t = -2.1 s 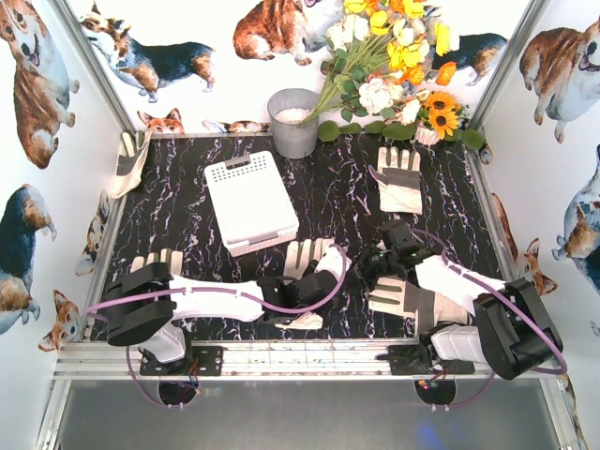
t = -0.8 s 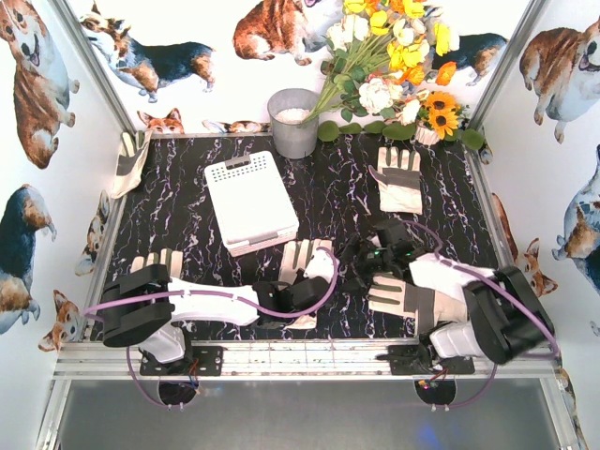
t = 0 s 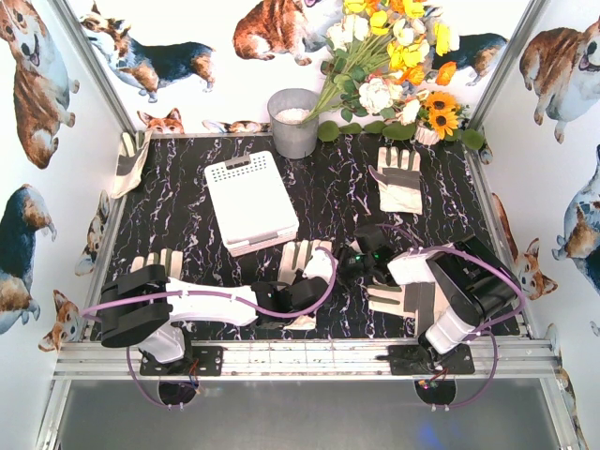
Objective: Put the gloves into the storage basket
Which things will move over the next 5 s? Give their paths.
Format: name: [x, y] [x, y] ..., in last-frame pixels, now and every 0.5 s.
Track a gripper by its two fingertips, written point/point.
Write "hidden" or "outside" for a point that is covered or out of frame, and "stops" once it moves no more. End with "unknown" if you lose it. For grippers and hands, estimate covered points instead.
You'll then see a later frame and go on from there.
cream and grey work glove: [302, 283] [304, 285] [320, 283] [329, 273] [327, 259] [325, 255] [322, 253] [313, 246] [284, 225] [255, 203] [250, 198]
left gripper: [298, 272]/[311, 283] [291, 259]/[321, 288] [305, 251]/[310, 271] [309, 255]/[312, 263] [316, 255]/[318, 258] [312, 254]/[313, 256] [305, 251]/[306, 254] [295, 244]/[296, 246] [268, 222]/[268, 225] [241, 201]/[241, 204] [236, 195]/[236, 198]
right gripper: [336, 262]/[337, 279] [334, 270]/[336, 278] [347, 272]/[349, 277] [337, 269]/[339, 272] [330, 259]/[331, 262] [328, 254]/[328, 257] [328, 253]/[328, 256] [322, 247]/[322, 250] [293, 224]/[294, 227] [264, 201]/[266, 204] [257, 197]/[259, 200]

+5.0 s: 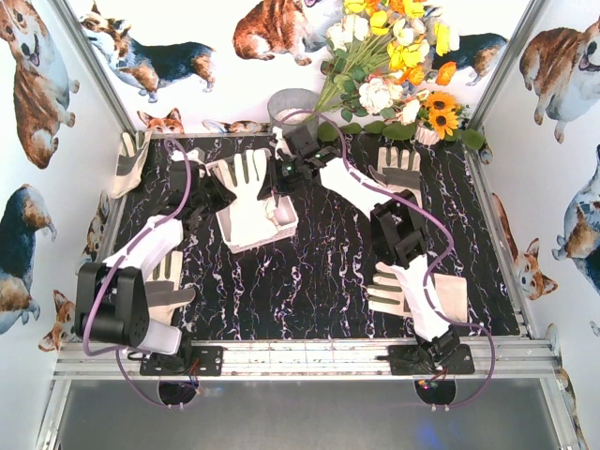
cream and grey work glove: [249, 198] [247, 192] [247, 194] [248, 205] [252, 210] [264, 212] stops
white perforated storage basket: [251, 201] [251, 197] [252, 198] [253, 204] [257, 205] [269, 205] stops
left gripper: [236, 195]/[236, 198] [235, 188]/[235, 190] [236, 190]/[236, 193] [236, 198]/[238, 203] [235, 183]/[244, 200] [236, 177]/[245, 194] [250, 176]/[257, 195] [249, 182]/[257, 191] [245, 194]/[255, 193] [243, 201]/[254, 198] [241, 202]/[253, 197]
right gripper: [257, 197]/[259, 200] [255, 191]/[257, 193] [256, 194]/[258, 197] [256, 206]/[262, 208] [255, 210]/[273, 204] [264, 205]/[282, 198] [275, 196]/[292, 191] [280, 204]/[297, 201] [281, 213]/[296, 211] stops

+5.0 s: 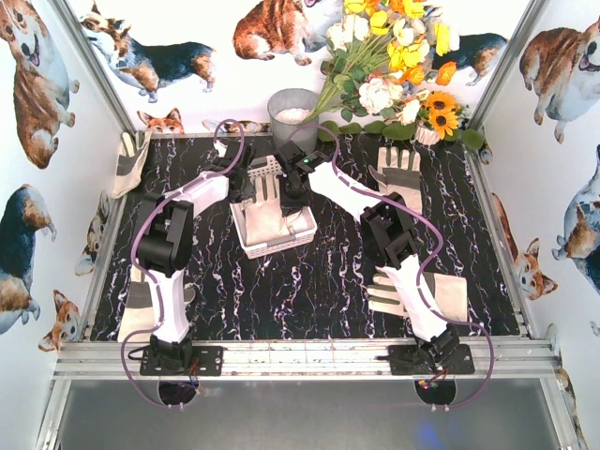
left gripper: [241, 202]/[253, 197] [235, 204]/[248, 198] [235, 206]/[248, 199] [236, 210]/[249, 204] [238, 212]/[252, 207] [241, 211]/[253, 206] [241, 205]/[254, 200] [235, 182]/[244, 191] [216, 188]/[222, 218] [188, 235]/[191, 259] [173, 265]/[191, 256]
right gripper: [284, 216]/[297, 212] [282, 212]/[294, 208] [280, 206]/[291, 203] [281, 210]/[291, 207] [281, 210]/[291, 207] [284, 215]/[295, 212] [282, 216]/[298, 213] [278, 203]/[295, 201] [324, 198]/[323, 212] [355, 201]/[349, 217] [356, 204]/[349, 220]

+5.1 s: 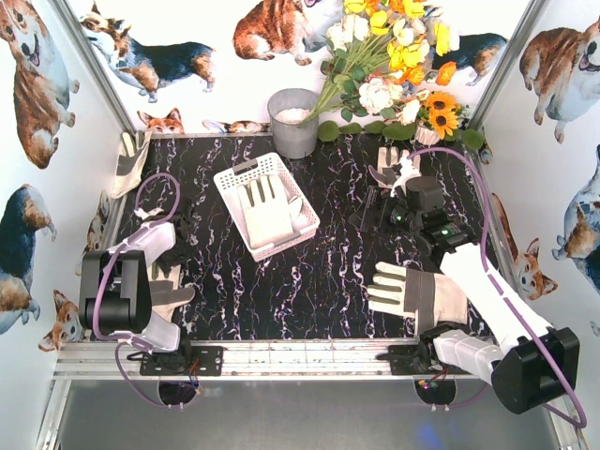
cream work glove with grey band: [154, 295] [153, 294] [156, 293] [160, 291] [164, 291] [169, 289] [192, 289] [253, 300] [296, 302] [318, 293] [318, 293]
left gripper: [169, 273]/[191, 254] [171, 264]/[190, 253] [178, 267]/[197, 256] [187, 276]/[211, 259] [186, 293]/[212, 270] [184, 305]/[206, 284] [208, 303]/[223, 292] [262, 299]/[279, 288] [289, 289]/[309, 274] [289, 281]/[310, 261] [266, 292]/[278, 277]
right gripper: [355, 204]/[349, 220] [353, 204]/[346, 220] [352, 206]/[345, 222] [350, 209]/[344, 225] [347, 212]/[340, 228] [344, 214]/[337, 230] [344, 215]/[338, 231] [348, 211]/[341, 227] [348, 217]/[341, 234] [346, 233]/[339, 251] [345, 233]/[340, 251]

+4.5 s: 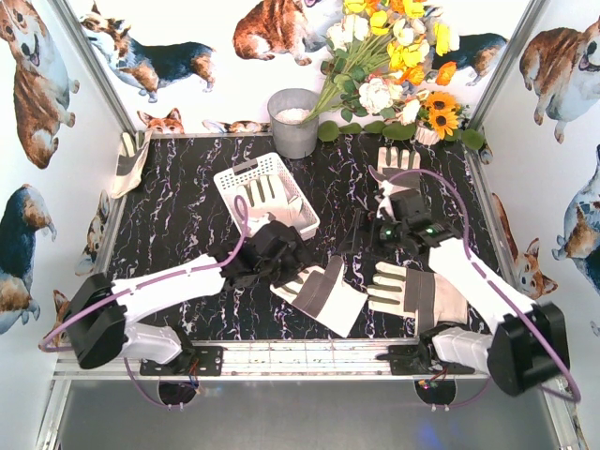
cream and grey work glove: [267, 212] [267, 212] [267, 212] [267, 212] [267, 208] [269, 201] stops
cream work glove with grey band: [318, 293] [318, 293] [317, 294] [317, 294] [312, 293] [308, 289] stops
left gripper: [291, 280]/[312, 260] [268, 291]/[281, 276] [266, 291]/[277, 282] [269, 287]/[275, 282] [271, 273]/[276, 269] [275, 264]/[279, 261] [276, 257]/[283, 254] [277, 235]/[288, 237] [247, 220]/[260, 224] [196, 220]/[211, 220] [186, 223]/[201, 221]
right gripper: [346, 233]/[338, 251] [345, 233]/[340, 251] [344, 244]/[340, 257] [346, 257]/[343, 263] [346, 269]/[345, 274] [343, 279]/[342, 284] [344, 271]/[342, 281] [359, 240]/[355, 255] [375, 213]/[372, 226] [381, 197]/[381, 210] [379, 185]/[382, 195]

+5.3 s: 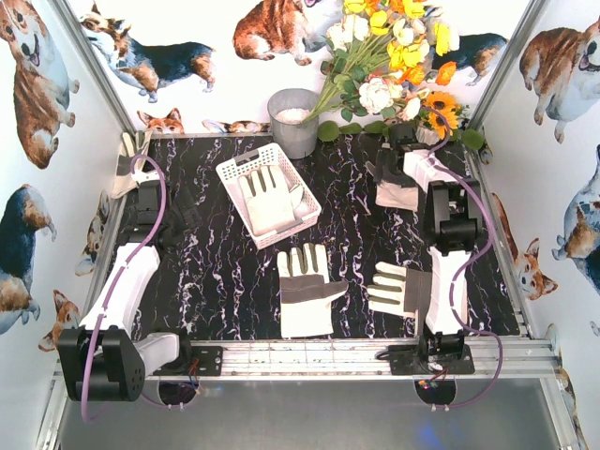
cream work glove with grey band: [397, 177] [399, 189] [404, 211] [403, 217] [403, 218] [401, 220] [382, 210] [351, 207] [312, 227] [305, 217] [299, 196]
left gripper: [186, 225]/[200, 223] [186, 226]/[200, 224] [187, 227]/[201, 225] [188, 227]/[202, 225] [189, 227]/[203, 225] [189, 227]/[203, 225] [192, 225]/[206, 222] [241, 214]/[247, 218] [285, 217]/[288, 223] [291, 216]/[294, 220] [299, 214]/[301, 217]
right gripper: [377, 177]/[382, 185] [376, 189]/[383, 196] [378, 211]/[386, 216] [368, 208]/[376, 219] [365, 206]/[387, 213] [373, 211]/[381, 213] [376, 200]/[379, 203] [350, 200]/[350, 204] [318, 221]/[318, 225] [314, 215]/[314, 219] [310, 199]/[310, 202]

